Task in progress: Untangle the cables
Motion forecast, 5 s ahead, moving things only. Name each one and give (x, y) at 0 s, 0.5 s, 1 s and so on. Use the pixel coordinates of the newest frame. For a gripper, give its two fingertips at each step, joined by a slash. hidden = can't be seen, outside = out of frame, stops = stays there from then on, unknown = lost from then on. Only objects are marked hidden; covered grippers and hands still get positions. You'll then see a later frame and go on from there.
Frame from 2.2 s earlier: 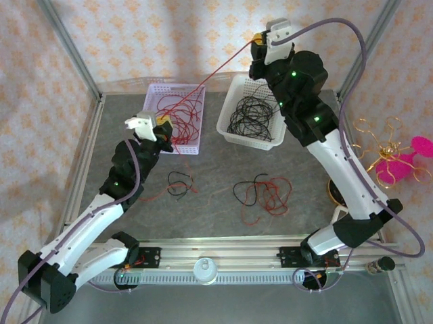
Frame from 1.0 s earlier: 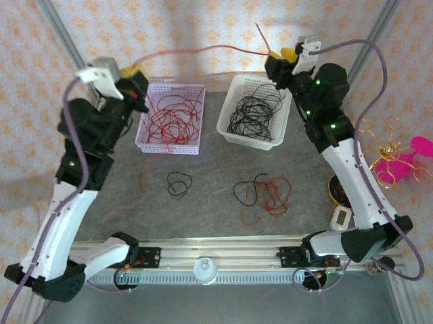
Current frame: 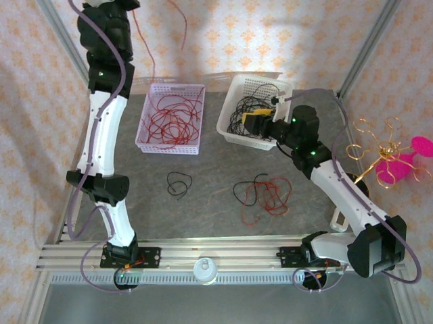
long red cable: (153, 67) (159, 91) (165, 115) (164, 116) (164, 116) (164, 116) (165, 112) (168, 103) (170, 101) (171, 103) (171, 105)
robot's left gripper: outside outside (147, 79)/(152, 77) (136, 103)/(155, 94) (139, 151)/(158, 145) (153, 158)/(164, 156) (155, 139)/(156, 139) (158, 110)/(158, 109) (169, 112)/(183, 109) (145, 123)/(163, 118) (153, 174)/(168, 170)
robot's right gripper: (244, 115)/(254, 112) (241, 117)/(250, 115) (242, 127)/(250, 127) (242, 128)/(251, 129) (241, 133)/(250, 135) (242, 137)/(251, 138) (243, 137)/(252, 138) (244, 137)/(253, 139) (236, 154)/(245, 154) stops

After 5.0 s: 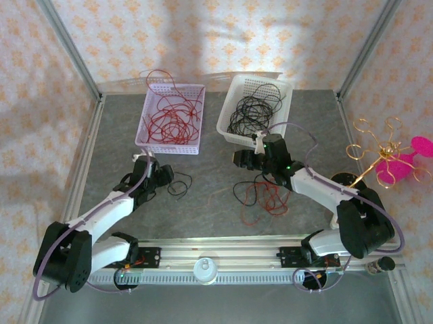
short black cable: (179, 184) (179, 184) (177, 180) (189, 155) (198, 147) (206, 145) (211, 139) (205, 120) (211, 117) (238, 102) (247, 99)
robot's left gripper: (153, 175)/(168, 170) (163, 182)/(174, 179) (169, 169)/(170, 169) (182, 148)/(182, 148) (184, 143)/(184, 143) (174, 138)/(174, 138) (178, 128)/(178, 128) (165, 93)/(165, 93) (192, 89)/(192, 89) (225, 61)/(225, 61) (258, 68)/(258, 68)
robot's right gripper: (235, 156)/(244, 156) (235, 155)/(244, 155) (226, 162)/(236, 161) (195, 165)/(204, 161) (210, 142)/(215, 142) (236, 149)/(236, 149) (244, 149)/(246, 148) (262, 139)/(264, 139) (268, 128)/(281, 127) (275, 140)/(286, 141) (272, 149)/(282, 150)

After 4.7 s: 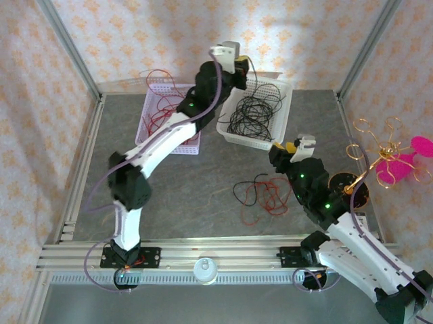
short black cable: (246, 94) (248, 103) (249, 112) (250, 118) stops
short black cable: (249, 189) (249, 189) (249, 189) (249, 189) (249, 189) (250, 189) (251, 184) (245, 168) (239, 158) (240, 155) (237, 155)
robot's left gripper: (243, 57)/(243, 57) (254, 84)/(254, 84) (235, 115)/(247, 116) (225, 122)/(241, 124) (222, 176)/(236, 180) (230, 181)/(243, 186) (239, 185)/(239, 185) (229, 164)/(229, 164) (221, 156)/(221, 156) (220, 155)/(220, 155) (221, 153)/(221, 153)
robot's right gripper: (275, 143)/(287, 144) (273, 151)/(283, 151) (274, 151)/(284, 154) (274, 160)/(283, 163) (273, 170)/(282, 173) (274, 170)/(283, 174) (272, 168)/(281, 171) (262, 155)/(270, 158) (255, 156)/(259, 159) (254, 163)/(260, 164) (244, 161)/(248, 164)

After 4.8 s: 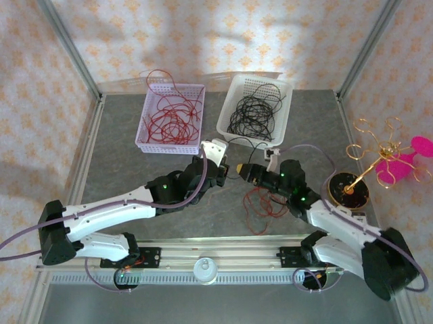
short black cable: (241, 155) (232, 155) (223, 155) (217, 155) (220, 157) (210, 164) (222, 160) (227, 169) (232, 136) (244, 79) (250, 95)
robot's left gripper: (222, 153)/(222, 153) (213, 152)/(213, 152) (209, 152)/(209, 152) (190, 133)/(190, 133) (205, 134)/(205, 134) (213, 139)/(213, 139) (213, 139)/(213, 139) (216, 140)/(216, 140) (201, 139)/(219, 144) (185, 151)/(200, 154) (188, 155)/(203, 158)
robot's right gripper: (238, 167)/(245, 168) (252, 159)/(252, 160) (260, 160)/(260, 160) (263, 162)/(265, 165) (229, 144)/(236, 137) (214, 156)/(216, 149) (219, 166)/(220, 155) (217, 153)/(218, 151) (233, 117)/(233, 117) (260, 82)/(260, 82) (268, 94)/(268, 94)

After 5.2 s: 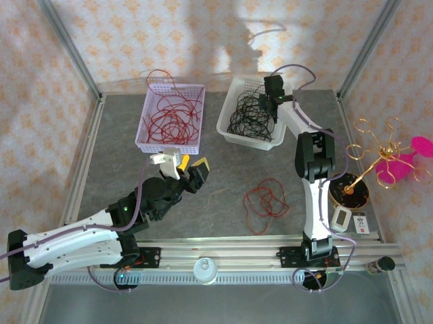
red cable: (271, 196) (271, 196) (271, 196) (271, 196) (263, 183) (245, 168) (235, 177) (233, 180) (231, 172) (234, 163) (231, 160)
red cable: (262, 209) (262, 209) (262, 209) (262, 209) (255, 198) (237, 185) (223, 195) (216, 201) stops
robot's left gripper: (189, 156)/(205, 159) (190, 157)/(206, 160) (203, 170)/(217, 175) (208, 182)/(222, 186) (208, 180)/(222, 185) (198, 165)/(217, 170) (211, 161)/(229, 172) (221, 161)/(227, 165) (226, 159)/(226, 159) (223, 147)/(223, 147) (222, 143)/(222, 143)
robot's right gripper: (267, 103)/(271, 103) (268, 102)/(279, 103) (281, 172)/(290, 175) (281, 192)/(288, 195) (273, 172)/(273, 172) (251, 152)/(251, 152) (239, 162)/(239, 162) (238, 166)/(238, 166) (242, 154)/(245, 151) (257, 154)/(257, 154) (240, 167)/(247, 163)

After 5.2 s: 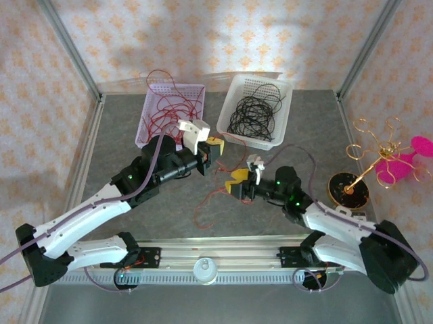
red cable: (230, 159) (231, 148) (212, 124) (215, 133) (220, 140) (220, 144) (216, 147) (212, 138) (193, 128) (179, 113) (174, 115)
robot's left gripper: (222, 142)/(223, 142) (221, 130)/(221, 130) (198, 95)/(198, 95) (205, 106)/(205, 106) (219, 121)/(219, 121) (220, 122)/(220, 122) (213, 120)/(213, 121) (204, 114)/(204, 114) (192, 101)/(192, 101) (158, 65)/(158, 65) (166, 75)/(166, 75)
robot's right gripper: (226, 182)/(232, 174) (212, 179)/(215, 175) (225, 188)/(226, 187) (245, 160)/(259, 152) (228, 139)/(233, 140) (220, 148)/(222, 148) (235, 152)/(236, 152) (248, 154)/(252, 152) (251, 151)/(255, 149) (247, 163)/(253, 161) (243, 173)/(249, 171)

